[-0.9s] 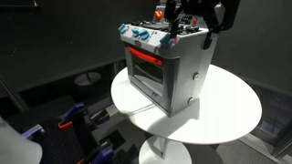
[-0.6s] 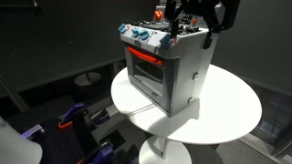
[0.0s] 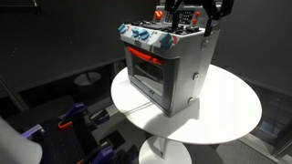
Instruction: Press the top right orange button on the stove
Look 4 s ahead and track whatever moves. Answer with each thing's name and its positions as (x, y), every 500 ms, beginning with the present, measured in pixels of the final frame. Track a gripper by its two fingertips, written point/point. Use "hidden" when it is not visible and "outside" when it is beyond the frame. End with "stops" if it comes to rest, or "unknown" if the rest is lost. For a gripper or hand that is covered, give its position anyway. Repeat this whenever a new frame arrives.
black robot gripper: (174, 30)/(207, 36) (181, 12)/(211, 15) (188, 9)/(214, 9) (193, 13)/(216, 14) (195, 14)/(217, 16) (194, 17)/(215, 18) (194, 18)/(215, 18) (193, 18)/(215, 18) (188, 17)/(212, 17)

